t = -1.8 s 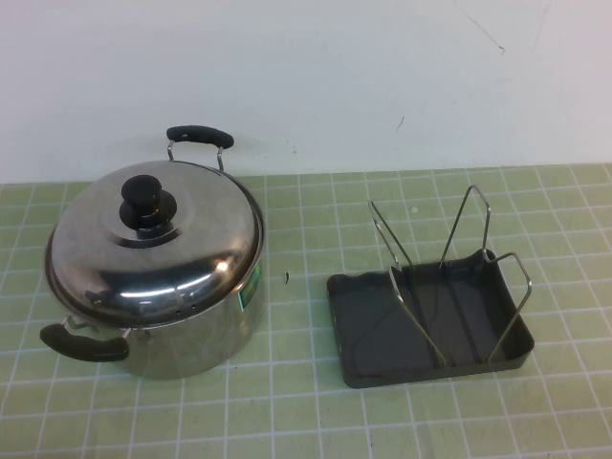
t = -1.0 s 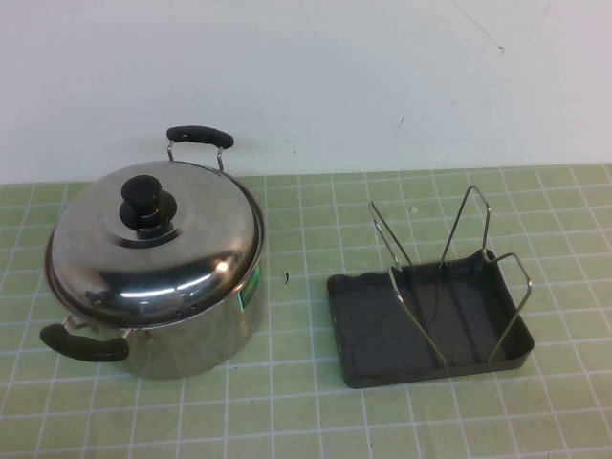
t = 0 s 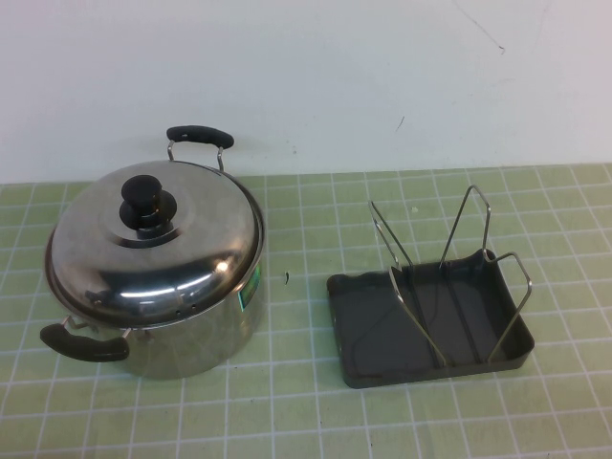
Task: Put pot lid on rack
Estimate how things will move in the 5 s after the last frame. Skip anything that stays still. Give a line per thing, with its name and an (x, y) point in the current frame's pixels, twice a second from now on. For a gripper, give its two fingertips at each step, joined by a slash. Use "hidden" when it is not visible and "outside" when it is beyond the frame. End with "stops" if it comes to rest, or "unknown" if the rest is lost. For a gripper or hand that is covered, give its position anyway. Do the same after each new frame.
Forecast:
steel pot lid with black knob: (155, 241) (155, 241) (155, 241) (155, 241) (155, 241) (155, 241) (176, 252) (227, 278) (279, 305) (286, 292) (280, 269)
robot's left gripper: outside outside outside outside outside/(59, 175) (109, 160)/(169, 168) (143, 176)/(177, 178) (147, 95)/(177, 101) (281, 204)/(298, 222) (266, 174)/(284, 189) (257, 159)/(275, 172)
robot's right gripper: outside outside outside outside outside outside outside outside outside outside (513, 280)/(508, 296)

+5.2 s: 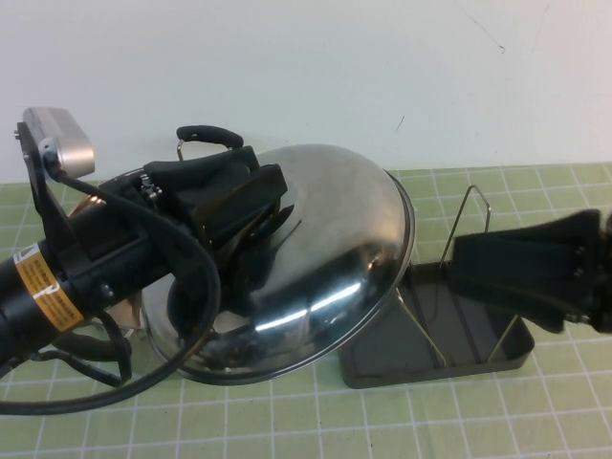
steel pot lid with black knob: (279, 265) (283, 248) (312, 185) (417, 120) (419, 211) (431, 252) (441, 251) stops
robot's left gripper: (257, 159)/(275, 172) (253, 154)/(271, 166) (245, 148)/(270, 161) (115, 153)/(122, 155) (119, 198)/(119, 198) (120, 201)/(120, 201) (15, 213)/(15, 213) outside (36, 402)/(37, 402) (22, 402)/(23, 402) (22, 401)/(22, 401)
robot's right gripper: (455, 254)/(454, 276) (332, 212)/(341, 220) (313, 195)/(314, 195) (399, 175)/(403, 170) (396, 252)/(400, 249) (402, 283)/(421, 265) outside outside outside outside outside

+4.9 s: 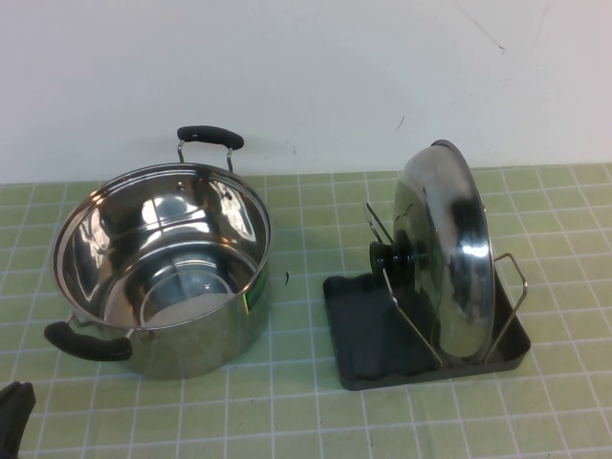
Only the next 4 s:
robot's left gripper: (22, 401)/(22, 401) (22, 401)/(22, 401) (22, 401)/(22, 401) (22, 401)/(22, 401) (22, 401)/(22, 401) (22, 401)/(22, 401) (34, 405)/(34, 405) outside outside

